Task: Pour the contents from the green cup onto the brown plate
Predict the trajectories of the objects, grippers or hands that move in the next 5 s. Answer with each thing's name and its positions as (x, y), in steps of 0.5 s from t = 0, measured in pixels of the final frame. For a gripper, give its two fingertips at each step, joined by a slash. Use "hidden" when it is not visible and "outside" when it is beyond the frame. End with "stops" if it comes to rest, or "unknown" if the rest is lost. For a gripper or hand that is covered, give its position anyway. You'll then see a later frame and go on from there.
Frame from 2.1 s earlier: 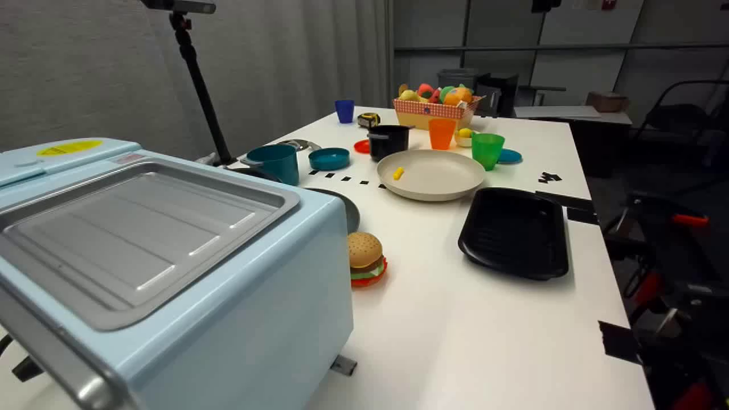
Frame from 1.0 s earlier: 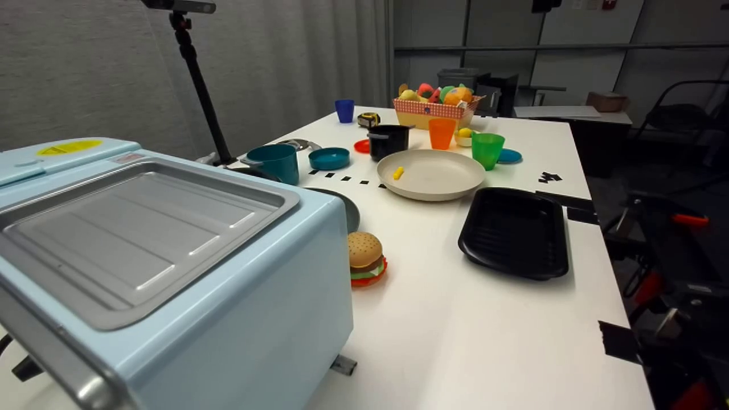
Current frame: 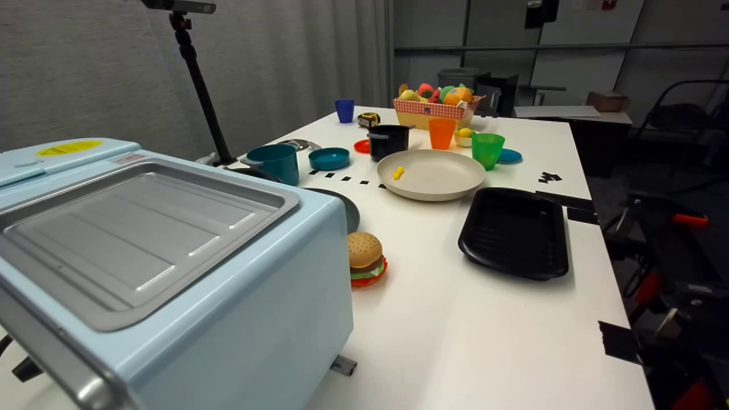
gripper: (548, 20)/(535, 26) (533, 45)/(513, 53) (525, 54)/(500, 63) (524, 54)/(498, 63) (524, 59)/(499, 68) (528, 76)/(507, 87) (528, 96)/(515, 108) (514, 110)/(511, 122) (511, 112)/(508, 124) (511, 119)/(509, 132) (514, 130)/(512, 143)

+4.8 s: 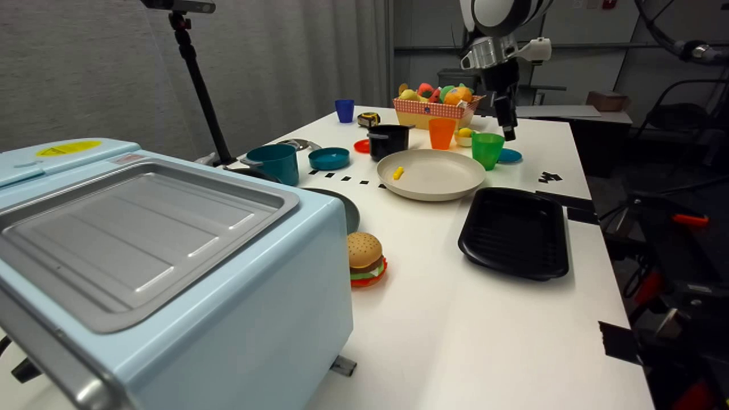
green cup: (487, 150) (487, 150) (487, 150) (486, 151) (481, 145) (470, 129) (447, 109) (438, 111) (435, 109) (426, 92) (415, 77)
yellow toy fry: (486, 157) (486, 157) (486, 157) (485, 158) (479, 151) (467, 136) (445, 117) (437, 119) (434, 117) (425, 97) (415, 78)
yellow toy fry: (486, 157) (486, 157) (486, 157) (485, 158) (479, 151) (467, 136) (445, 117) (437, 119) (434, 117) (425, 96) (415, 76)
yellow toy fry: (485, 159) (485, 159) (485, 159) (484, 160) (478, 154) (466, 138) (443, 119) (435, 122) (433, 119) (424, 99) (414, 79)
yellow toy fry: (485, 161) (485, 161) (485, 161) (484, 161) (478, 155) (466, 139) (443, 120) (435, 123) (433, 120) (424, 100) (414, 80)
yellow toy fry: (487, 159) (487, 159) (487, 159) (486, 160) (480, 154) (468, 138) (446, 119) (438, 122) (435, 119) (426, 99) (416, 79)
gripper: (513, 127)/(512, 139) (509, 133)/(507, 147) (501, 139)/(500, 153) (494, 141)/(494, 153) (493, 141)/(493, 151) (478, 118)/(479, 128) (454, 100)/(458, 110) (441, 99)/(453, 111) (434, 97)/(453, 111) (421, 74)/(443, 91) (406, 56)/(428, 75)

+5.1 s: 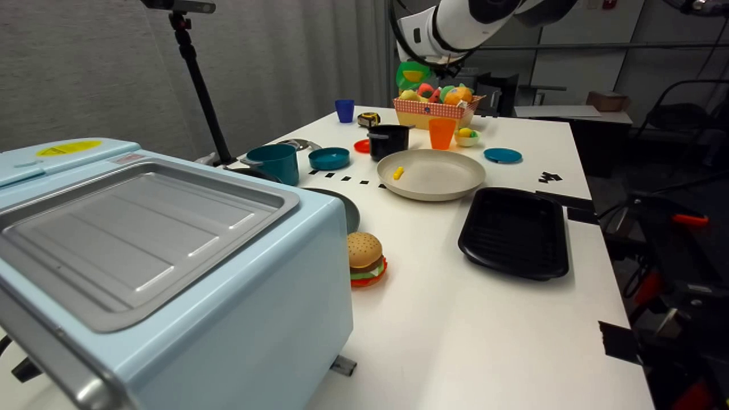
green cup: (413, 76) (404, 61) (399, 46) (398, 36) (398, 26) (405, 21) (407, 14) (410, 14) (420, 22) (431, 31) (447, 74)
yellow toy fry: (413, 76) (402, 63) (402, 50) (406, 74) (410, 97) (375, 233) stops
yellow toy fry: (413, 74) (402, 59) (402, 44) (430, 106) (458, 168) (456, 175) stops
yellow toy fry: (412, 77) (402, 64) (401, 52) (403, 108) (405, 164) (442, 179) (449, 178) stops
yellow toy fry: (412, 79) (402, 66) (401, 54) (400, 46) (400, 39) (407, 36) (416, 52) (421, 165) stops
yellow toy fry: (415, 77) (403, 64) (402, 50) (401, 43) (400, 36) (408, 34) (423, 51) (466, 177) stops
gripper: (405, 55)/(427, 74) (398, 40)/(419, 62) (395, 23)/(413, 47) (382, 6)/(399, 34) (394, 2)/(409, 29) outside/(417, 27) outside/(419, 22) outside/(421, 21) (416, 12)/(426, 42) (433, 15)/(442, 43) (450, 61)/(459, 83)

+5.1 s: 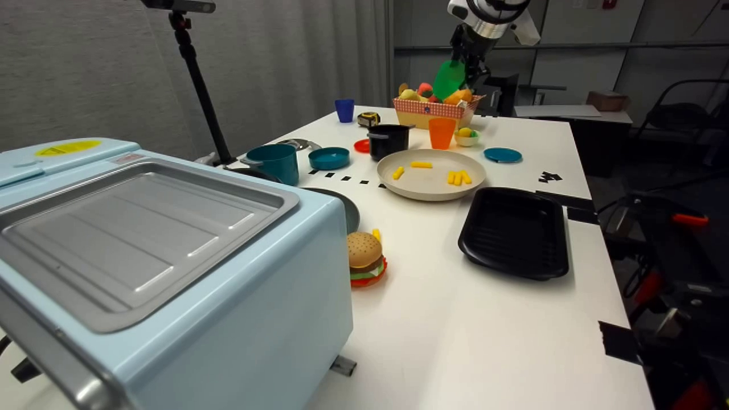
green cup: (449, 80) (474, 123) (475, 134) (473, 142) (469, 141) (473, 135) (481, 150) stops
gripper: (453, 69)/(462, 90) (481, 114)/(493, 130) (484, 127)/(491, 136) (485, 140)/(488, 148) (481, 135)/(482, 142) (485, 128)/(485, 137) (491, 143)/(491, 152) (492, 140)/(493, 152) (477, 113)/(477, 125) (458, 76)/(457, 88) (449, 68)/(449, 79)

